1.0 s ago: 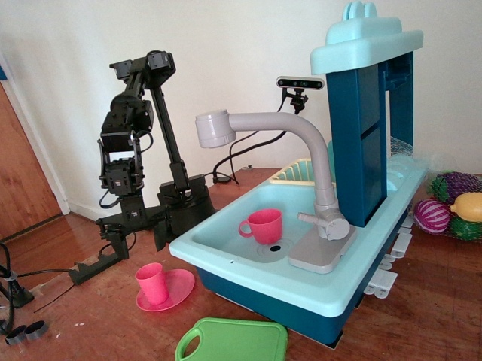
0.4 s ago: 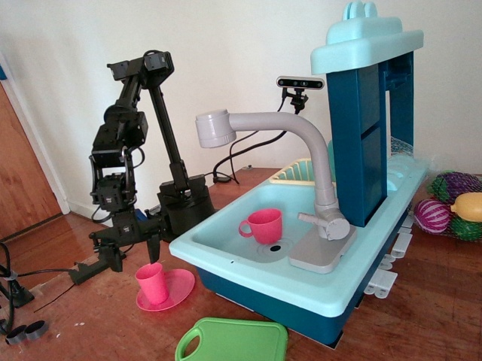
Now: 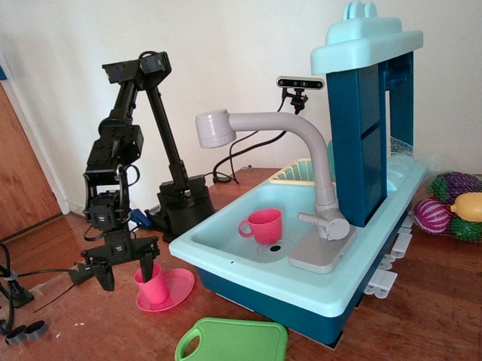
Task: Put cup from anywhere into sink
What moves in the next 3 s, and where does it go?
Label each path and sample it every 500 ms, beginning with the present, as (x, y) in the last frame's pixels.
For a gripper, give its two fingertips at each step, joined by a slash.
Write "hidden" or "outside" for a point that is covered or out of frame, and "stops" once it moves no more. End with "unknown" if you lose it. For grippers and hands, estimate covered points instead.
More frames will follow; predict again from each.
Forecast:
tall pink cup: (152, 284) (154, 279) (158, 275) (157, 249) (155, 223) (185, 211) (214, 205)
black robot gripper: (110, 290)/(146, 284) (111, 294)/(141, 284) (137, 285)/(151, 276) (139, 256)/(149, 250) (142, 228)/(148, 224) (173, 215)/(179, 211) (201, 208)/(207, 205)

